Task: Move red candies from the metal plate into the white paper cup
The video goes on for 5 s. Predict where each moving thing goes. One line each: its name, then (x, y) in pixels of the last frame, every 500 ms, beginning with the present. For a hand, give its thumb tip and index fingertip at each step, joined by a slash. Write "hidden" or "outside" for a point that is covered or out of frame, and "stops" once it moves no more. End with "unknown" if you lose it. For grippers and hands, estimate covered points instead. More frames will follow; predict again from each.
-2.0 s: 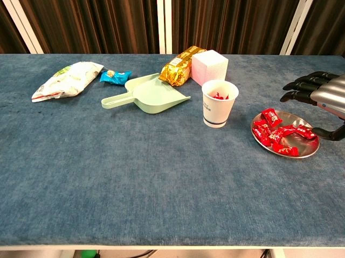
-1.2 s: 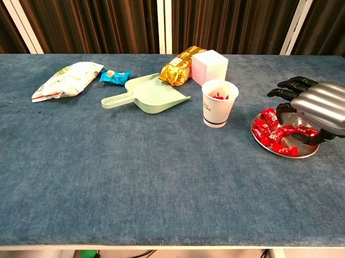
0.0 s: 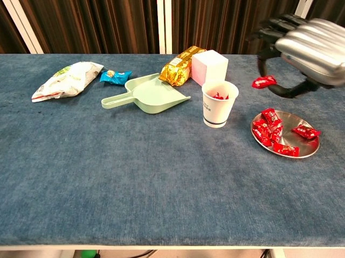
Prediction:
red wrapped candy: (264, 82) (223, 91) (219, 95) stops
red wrapped candy: (277, 134) (277, 134) (277, 134) (277, 134) (277, 135) (280, 123) (264, 94) (233, 79) (224, 94) stops
silver and black robot hand: (270, 87)/(264, 75) (237, 89)/(219, 68) (282, 97)/(260, 66) (294, 121)/(273, 93) (288, 138)/(274, 120) (285, 127)/(279, 118) (268, 97)/(265, 88) (237, 81)/(235, 73) (255, 87)/(238, 50) (287, 121)/(264, 96) (282, 135)/(261, 113)

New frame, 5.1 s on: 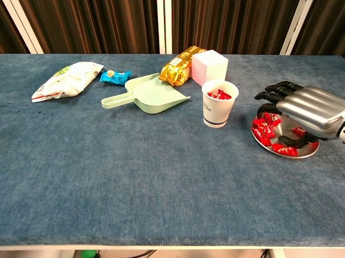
red wrapped candy: (264, 128) (276, 134) (287, 118) (264, 66) (222, 88) (218, 88) stops
red wrapped candy: (272, 118) (272, 118) (272, 117) (272, 117) (272, 117) (272, 117) (272, 117) (272, 118) (274, 120) (275, 119) (269, 104)
silver and black robot hand: (280, 138)/(259, 117) (278, 140)/(268, 128) (283, 124)/(278, 115) (259, 71)/(256, 63) (230, 84)/(216, 69) (277, 81)/(259, 47) (298, 112)/(278, 87) (288, 125)/(273, 106) (283, 125)/(273, 112) (282, 123)/(275, 112) (275, 107)/(270, 97)

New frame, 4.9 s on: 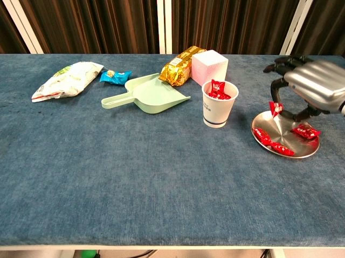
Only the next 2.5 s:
red wrapped candy: (276, 109) (243, 85) (227, 81) (225, 90) stops
silver and black robot hand: (281, 112)/(277, 102) (248, 88)/(244, 78) (233, 83)/(229, 74) (241, 84)/(221, 57) (271, 78)/(250, 37) outside

